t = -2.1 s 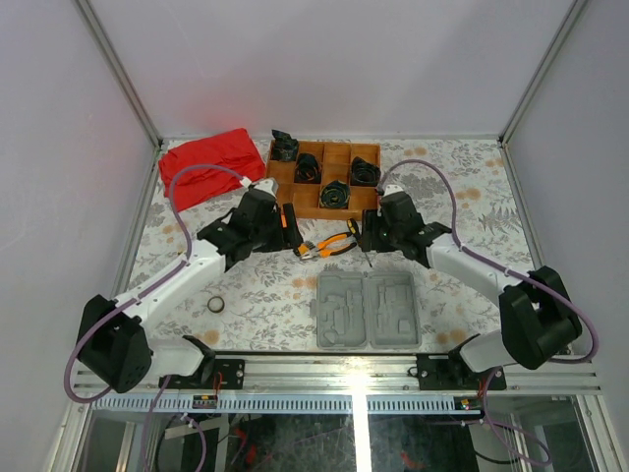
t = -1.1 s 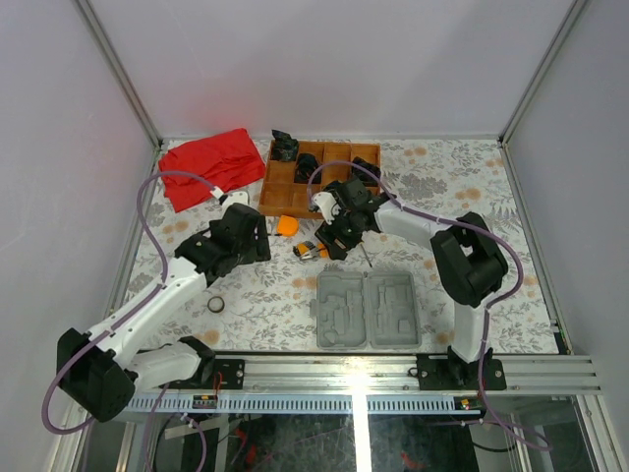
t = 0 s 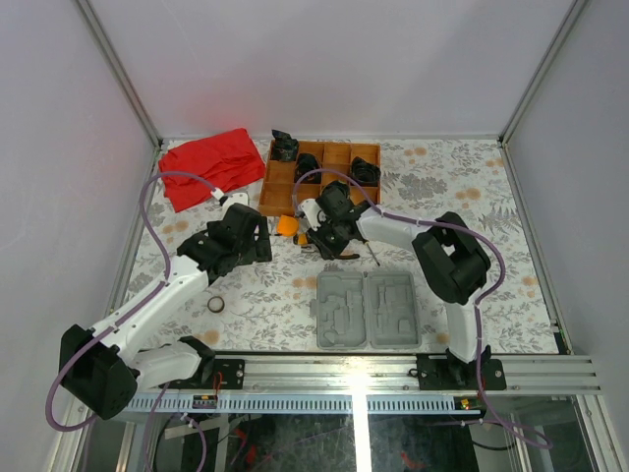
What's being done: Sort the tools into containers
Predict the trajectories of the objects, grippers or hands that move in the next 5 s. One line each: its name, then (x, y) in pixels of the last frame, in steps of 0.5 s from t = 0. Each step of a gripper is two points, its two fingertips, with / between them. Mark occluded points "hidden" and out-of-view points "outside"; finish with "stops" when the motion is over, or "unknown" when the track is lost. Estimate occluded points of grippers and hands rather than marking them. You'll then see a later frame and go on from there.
orange-handled pliers: (331, 250) (336, 248) (338, 251) (336, 262) (332, 267) (324, 270) (319, 271) (315, 273) (312, 275) stops
robot's left gripper: (231, 253)/(263, 250) (231, 253)/(266, 249) (243, 248)/(276, 242) (262, 249)/(291, 239) (280, 255)/(303, 242) (290, 256)/(311, 245) (300, 252)/(306, 249) (301, 249)/(303, 248) (296, 251)/(298, 250) (300, 256)/(302, 255) (301, 256)/(303, 256)
robot's right gripper: (325, 257)/(329, 252) (328, 252)/(333, 248) (331, 254)/(335, 251) (327, 266)/(332, 264) (320, 267)/(325, 266) (307, 269)/(311, 268) (303, 264)/(308, 263) (299, 266)/(304, 264) (301, 271)/(323, 253) (296, 278)/(320, 258) (291, 279)/(310, 264)

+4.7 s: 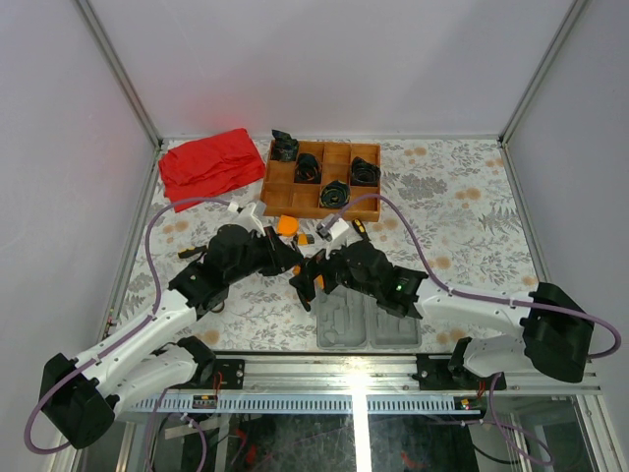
orange-handled pliers: (308, 279) (310, 277) (323, 275) (334, 285) (337, 290) (337, 290) (337, 290) (334, 287) (338, 289) (354, 289) (378, 295)
grey plastic tool case: (368, 310) (368, 310) (368, 310) (368, 310) (369, 310) (369, 310) (369, 310) (369, 309) (371, 309) (374, 309) (382, 311)
robot's left gripper: (301, 256)/(303, 256) (300, 256)/(302, 256) (296, 252)/(307, 251) (294, 252)/(308, 250) (295, 264)/(309, 262) (290, 263)/(305, 260) (288, 265)/(304, 262) (288, 266)/(304, 263) (288, 266)/(304, 263) (287, 266)/(303, 263) (290, 275)/(307, 271)
robot's right gripper: (290, 280)/(314, 260) (294, 277)/(308, 266) (303, 274)/(320, 265) (344, 257)/(344, 257) (368, 274)/(370, 274) (324, 274)/(345, 269) (322, 280)/(346, 274) (323, 280)/(342, 275) (324, 279)/(340, 275) (343, 276)/(359, 273) (372, 282)/(389, 281)

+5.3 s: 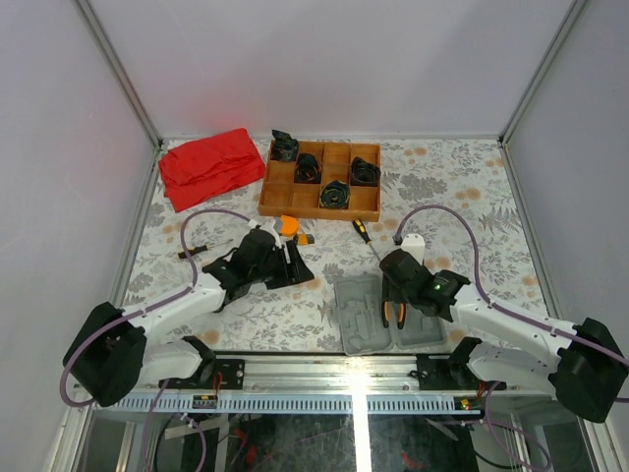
orange-handled pliers: (393, 302) (389, 302) (382, 298) (382, 297) (384, 299) (387, 301) (394, 301) (401, 304) (403, 312) stops
grey plastic tool case: (388, 313) (385, 311) (380, 307) (379, 307) (379, 307) (379, 307) (377, 309) (371, 313) (367, 312) (361, 310) (359, 310)
robot's left gripper: (295, 280)/(313, 276) (314, 294)/(332, 291) (320, 300)/(338, 297) (321, 300)/(338, 297) (321, 300)/(338, 298) (322, 303)/(336, 301) (328, 301)/(330, 301) (322, 299)/(324, 298) (318, 301)/(320, 300) (311, 304)/(313, 303) (310, 304)/(312, 303)
robot's right gripper: (385, 288)/(402, 288) (380, 291)/(396, 291) (372, 287)/(389, 286) (369, 287)/(389, 286) (371, 286)/(388, 286) (376, 290)/(392, 289) (383, 288)/(400, 287) (393, 290)/(410, 289) (394, 298)/(411, 298) (389, 298)/(406, 298) (388, 299)/(405, 299)

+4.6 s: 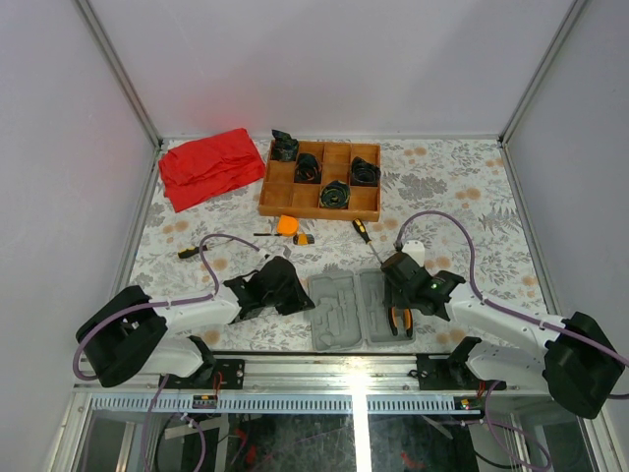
orange-handled pliers: (399, 310) (399, 312) (393, 314) (388, 313) (383, 312) (378, 311) (375, 310) (373, 310) (372, 310) (371, 303) (369, 300)
grey plastic tool case: (360, 310) (359, 310) (357, 310) (353, 309) (348, 307) (344, 306) (341, 306) (338, 306) (338, 306) (335, 302) (334, 301)
robot's left gripper: (311, 304)/(313, 303) (310, 303)/(311, 303) (306, 304)/(309, 303) (302, 303)/(306, 302) (293, 296)/(297, 294) (287, 293)/(290, 292) (283, 292)/(284, 292) (278, 295)/(289, 291) (283, 295)/(292, 291) (287, 291)/(289, 291) (284, 294)/(286, 293)
robot's right gripper: (388, 298)/(405, 297) (388, 300)/(405, 300) (382, 301)/(404, 301) (390, 300)/(402, 299) (386, 295)/(400, 294) (382, 289)/(396, 289) (380, 293)/(393, 292) (373, 299)/(388, 298) stops

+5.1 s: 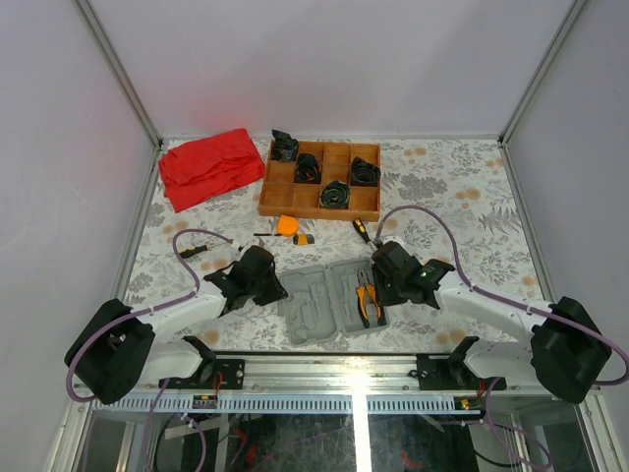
robot's left gripper: (284, 294)/(286, 293) (284, 294)/(286, 293) (284, 293)/(286, 292) (284, 293)/(286, 292) (283, 293)/(287, 291) (283, 293)/(287, 291) (283, 293)/(287, 291) (286, 294)/(295, 291) (282, 280)/(298, 276) (262, 262)/(279, 255) (236, 250)/(253, 241)
robot's right gripper: (377, 299)/(383, 298) (376, 297)/(379, 297) (376, 298)/(377, 298) (376, 301)/(378, 301) (364, 285)/(375, 283) (356, 294)/(361, 293) (361, 299)/(362, 299) (351, 290)/(361, 286) (374, 261)/(393, 259) (385, 259)/(403, 260) (364, 239)/(381, 236)

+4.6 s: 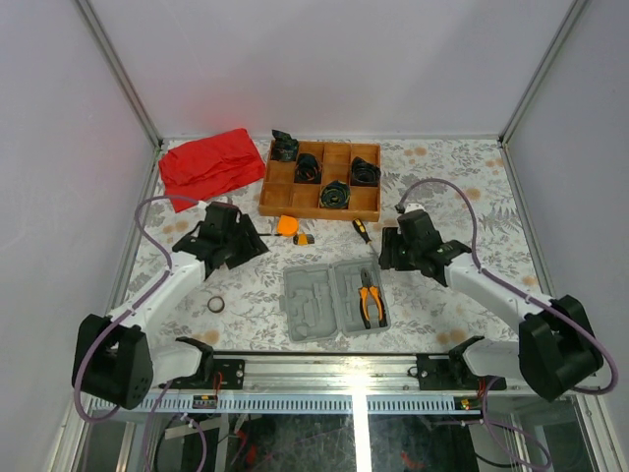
black and yellow screwdriver: (367, 241) (368, 241) (369, 242) (370, 242) (386, 239) (379, 262) (366, 284) (356, 296) (350, 298) stops
robot's left gripper: (250, 257)/(267, 248) (233, 248)/(251, 239) (234, 247)/(251, 239) (234, 247)/(251, 239) (235, 248)/(252, 241) (235, 249)/(253, 242) (254, 263)/(272, 256) (281, 281)/(297, 276) (284, 286)/(298, 282) stops
robot's right gripper: (380, 261)/(398, 260) (361, 234)/(377, 231) (356, 231)/(370, 226) (358, 226)/(366, 223) (373, 218)/(382, 215) (371, 235)/(380, 234) (355, 258)/(363, 259) (346, 269)/(354, 270) (340, 276)/(348, 277) (336, 274)/(344, 275) (333, 274)/(343, 274)

